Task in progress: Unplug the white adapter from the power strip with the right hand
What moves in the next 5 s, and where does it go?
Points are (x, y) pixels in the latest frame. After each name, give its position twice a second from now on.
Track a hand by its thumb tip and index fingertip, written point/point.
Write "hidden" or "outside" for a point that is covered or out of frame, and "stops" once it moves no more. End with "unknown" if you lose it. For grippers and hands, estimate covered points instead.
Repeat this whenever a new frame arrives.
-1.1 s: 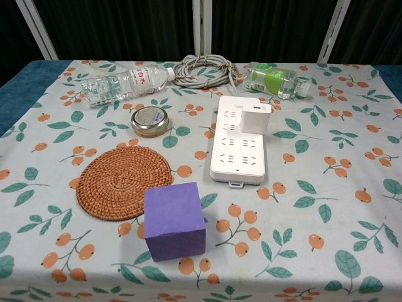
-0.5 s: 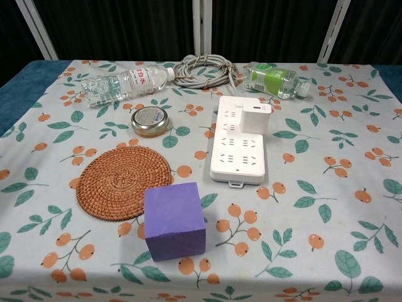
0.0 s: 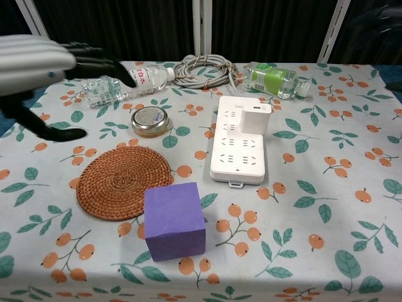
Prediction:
white adapter: (256, 118) (256, 118) (256, 118) (256, 118) (257, 118) (259, 118) (261, 115) (275, 85) (317, 106) (321, 150) (320, 150)
left hand: (85, 133)/(134, 86) (169, 174)/(219, 143) (190, 186)/(241, 158) (203, 193)/(249, 162) (208, 192)/(252, 161) (208, 189)/(250, 157) (207, 186)/(247, 155) (203, 187)/(244, 155) (147, 120)/(182, 75) (82, 70)/(104, 17) outside
right hand: outside (288, 108)/(251, 64) (265, 126)/(231, 91) (256, 130)/(232, 110) (252, 130)/(242, 123) (252, 127)/(244, 122) (254, 122)/(246, 117) (266, 91)/(259, 86) (308, 92)/(295, 75) (312, 111)/(290, 78) outside

